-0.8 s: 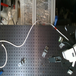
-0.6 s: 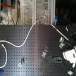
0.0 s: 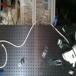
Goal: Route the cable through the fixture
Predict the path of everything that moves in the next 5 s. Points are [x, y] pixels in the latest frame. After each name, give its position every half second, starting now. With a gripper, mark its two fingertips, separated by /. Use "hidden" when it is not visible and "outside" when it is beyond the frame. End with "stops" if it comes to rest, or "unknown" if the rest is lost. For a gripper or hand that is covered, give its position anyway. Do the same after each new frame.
robot's right gripper: [68, 47]/[69, 47] [64, 45]/[64, 44] [60, 41]/[60, 40] [60, 42]/[60, 42] [61, 41]/[61, 41] [61, 41]/[62, 41] [61, 41]/[62, 41] [61, 38]/[61, 38] [61, 40]/[62, 39] [62, 41]/[62, 40] [61, 40]/[61, 39]

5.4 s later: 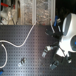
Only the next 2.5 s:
robot's right gripper: [59, 41]/[59, 40] [59, 41]/[59, 40] [60, 40]/[60, 40] [59, 41]/[59, 40] [58, 44]/[58, 43] [57, 47]/[57, 46]

